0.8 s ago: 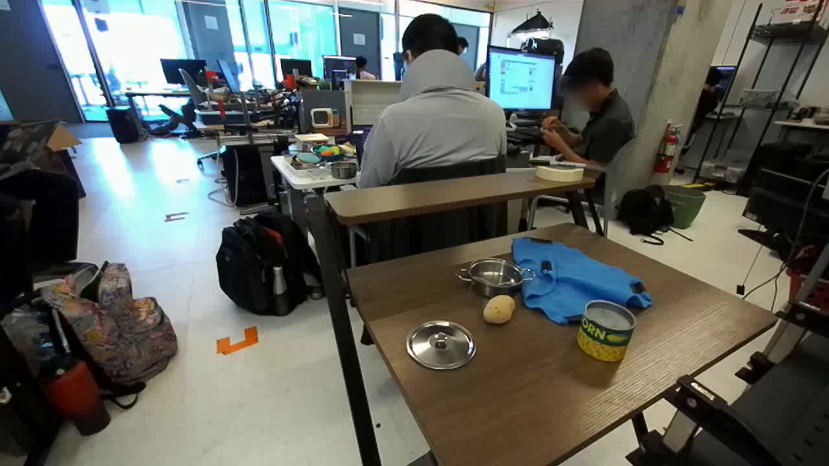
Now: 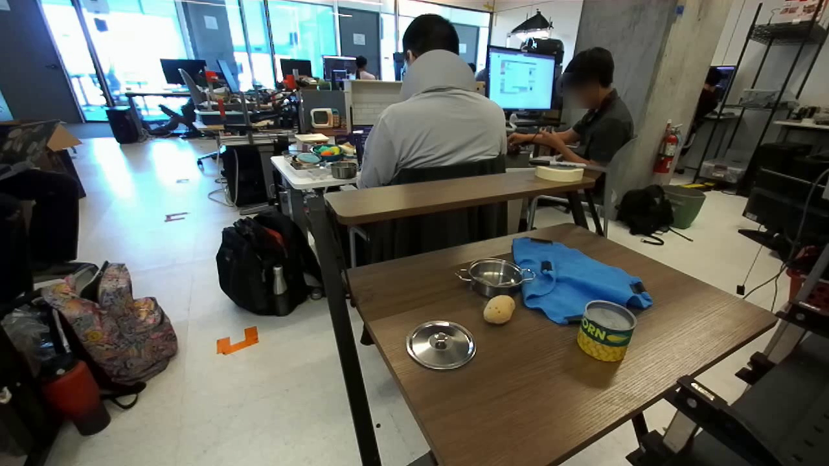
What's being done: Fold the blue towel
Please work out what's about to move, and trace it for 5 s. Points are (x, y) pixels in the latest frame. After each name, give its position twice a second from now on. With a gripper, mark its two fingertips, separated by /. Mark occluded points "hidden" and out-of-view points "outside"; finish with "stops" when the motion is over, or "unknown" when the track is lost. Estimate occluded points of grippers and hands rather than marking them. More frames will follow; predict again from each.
gripper: outside outside (771, 85)/(687, 81) (749, 193)/(675, 187) (744, 188)/(671, 183) (740, 216)/(670, 212) (722, 257)/(659, 253) (692, 280)/(635, 277) (661, 289)/(622, 283) (636, 285)/(630, 283) (647, 276)/(645, 276)

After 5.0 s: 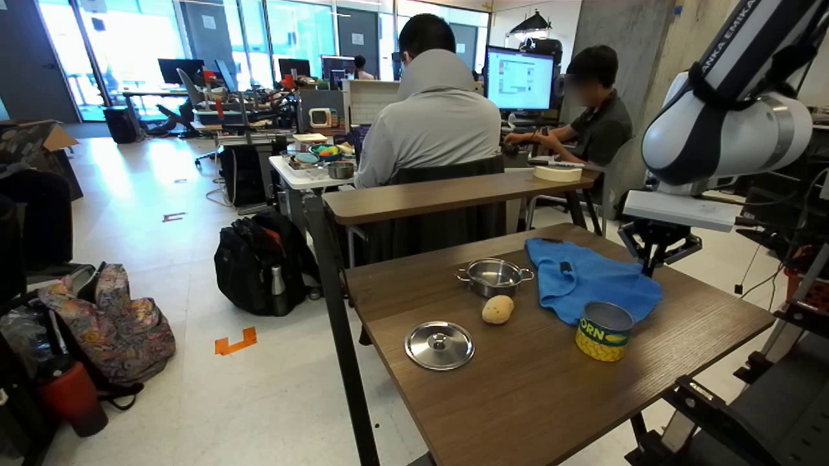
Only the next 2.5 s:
blue towel: (591, 281) (611, 278) (609, 277) (600, 281) stops
gripper: (647, 276)/(645, 276) (673, 244)/(670, 244) (636, 232)/(633, 232) (596, 232)/(594, 232) (585, 252)/(582, 252) (584, 263)/(573, 261)

